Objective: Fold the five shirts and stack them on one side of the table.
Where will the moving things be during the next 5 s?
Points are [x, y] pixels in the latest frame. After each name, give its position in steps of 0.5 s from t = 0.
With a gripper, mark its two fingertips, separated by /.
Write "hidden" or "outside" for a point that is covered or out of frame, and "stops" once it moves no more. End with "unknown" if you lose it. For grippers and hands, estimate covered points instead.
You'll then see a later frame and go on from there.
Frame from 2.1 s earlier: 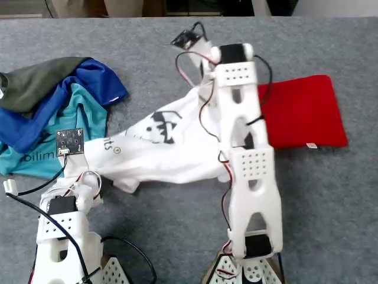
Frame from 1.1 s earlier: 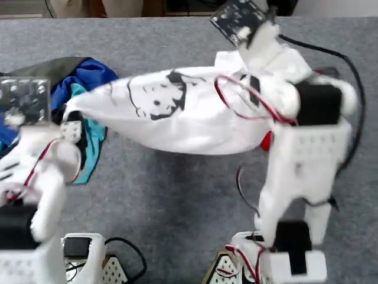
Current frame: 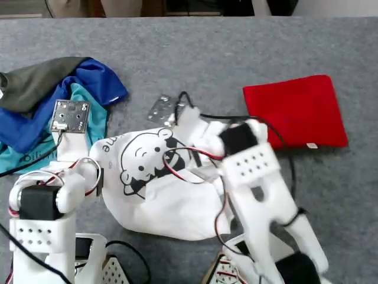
right gripper: [192, 169]/[219, 148] [189, 171]/[212, 154] [186, 173]/[205, 159] [186, 173]/[200, 162] [187, 172]/[196, 165] [187, 170]/[192, 166] [186, 167]/[196, 159] [181, 175]/[196, 165] [182, 178]/[193, 170] [185, 176]/[191, 171] [184, 167]/[188, 164]

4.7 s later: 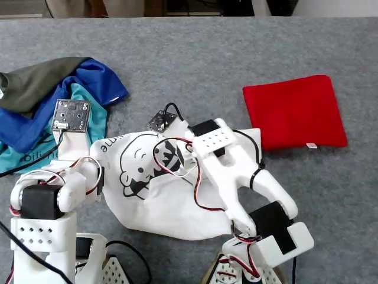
white printed T-shirt: [177, 180] [177, 180] [180, 160] [182, 139] [201, 170] [202, 157] [195, 120] [197, 126] [201, 141] [204, 152] [204, 156]
left gripper: [93, 159]/[97, 159] [93, 159]/[97, 159] [67, 141]/[72, 142] [41, 122]/[48, 124] [31, 137]/[39, 139] [54, 122]/[61, 123] [88, 61]/[93, 61] [103, 77]/[107, 77] [109, 112]/[112, 112] [107, 140]/[111, 141] [105, 154]/[109, 155]
right gripper: [185, 175]/[190, 172] [182, 162]/[187, 159] [227, 125]/[232, 122] [272, 88]/[278, 86] outside [318, 8]/[326, 5] [264, 7]/[269, 5] [251, 31]/[255, 29] [253, 71]/[257, 68] [258, 121]/[262, 118] [259, 151]/[264, 148]

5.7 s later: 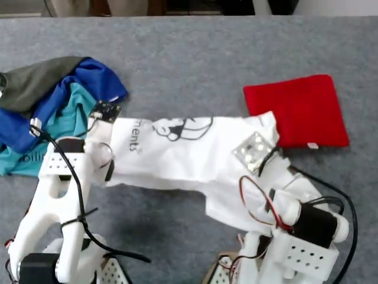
white printed T-shirt: [204, 163] [202, 163] [200, 164] [200, 164] [200, 164] [200, 160] [200, 160] [199, 160] [198, 159] [196, 159] [192, 154]
left gripper: [103, 174]/[106, 175] [101, 160]/[108, 161] [99, 146]/[110, 147] [101, 134]/[113, 135] [105, 123]/[114, 123] [104, 115]/[110, 115] [93, 120]/[105, 120] [90, 156]/[103, 156] [94, 177]/[106, 178] stops
right gripper: [262, 192]/[266, 189] [260, 178]/[271, 171] [259, 163]/[276, 153] [265, 146]/[282, 136] [277, 129]/[290, 121] [281, 117]/[293, 112] [255, 137]/[270, 126] [237, 193]/[248, 175] [227, 216]/[234, 203] [225, 202]/[227, 197] [216, 168]/[219, 163]

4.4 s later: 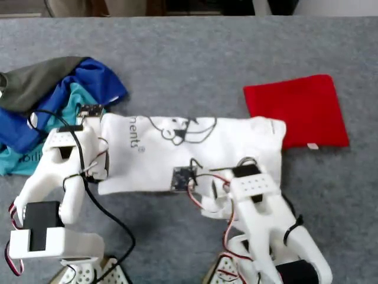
white printed T-shirt: [197, 160] [193, 155] [188, 151] [186, 150] stops
left gripper: [94, 177]/[106, 178] [94, 177]/[106, 178] [94, 177]/[106, 178] [94, 177]/[106, 178] [94, 177]/[106, 178] [94, 177]/[106, 178] [94, 177]/[106, 178] [94, 177]/[106, 178] [94, 177]/[106, 178] [92, 171]/[105, 171] [89, 164]/[105, 163]
right gripper: [227, 209]/[229, 204] [218, 174]/[220, 170] [211, 143]/[214, 139] [213, 128]/[217, 119] [223, 146]/[229, 131] [228, 156]/[235, 141] [231, 123]/[239, 109] [229, 127]/[238, 112] [208, 138]/[219, 124] [216, 139]/[229, 127] [232, 138]/[245, 127]

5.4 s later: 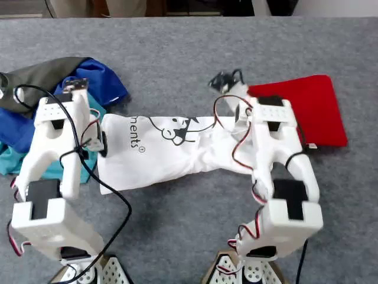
white printed T-shirt: [184, 149] [184, 149] [184, 149] [184, 149] [178, 148] [159, 145] [171, 145] [186, 144] [192, 145] [191, 150] [191, 151]
left gripper: [86, 159]/[105, 156] [92, 159]/[109, 157] [98, 159]/[114, 158] [104, 159]/[119, 160] [105, 154]/[109, 155] [76, 138]/[80, 138] [129, 132]/[134, 133] [189, 136]/[193, 138] [218, 143]/[226, 148] [167, 116]/[179, 120] [143, 112]/[155, 114]
right gripper: [244, 137]/[258, 127] [244, 137]/[259, 128] [243, 137]/[260, 130] [243, 137]/[261, 131] [254, 133]/[273, 129] [287, 121]/[308, 121] [329, 132]/[350, 141] [339, 138]/[359, 148] [340, 137]/[360, 147] [276, 128]/[295, 125] [232, 120]/[247, 111]

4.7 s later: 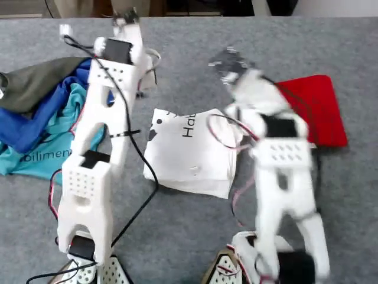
left gripper: [131, 95]/[144, 98] [151, 122]/[162, 125] [154, 122]/[160, 124] [155, 122]/[159, 124] [155, 122]/[159, 124] [147, 108]/[159, 110] [150, 105]/[162, 108] [152, 102]/[166, 105] [150, 139]/[164, 144] [151, 172]/[163, 177] [150, 170]/[162, 176]
right gripper: [233, 122]/[252, 111] [230, 120]/[245, 111] [213, 111]/[227, 101] [219, 125]/[227, 119] [237, 123]/[245, 118] [219, 118]/[234, 107] [225, 120]/[240, 109] [231, 122]/[246, 112] [230, 125]/[246, 115] [232, 130]/[243, 122] [237, 125]/[245, 120]

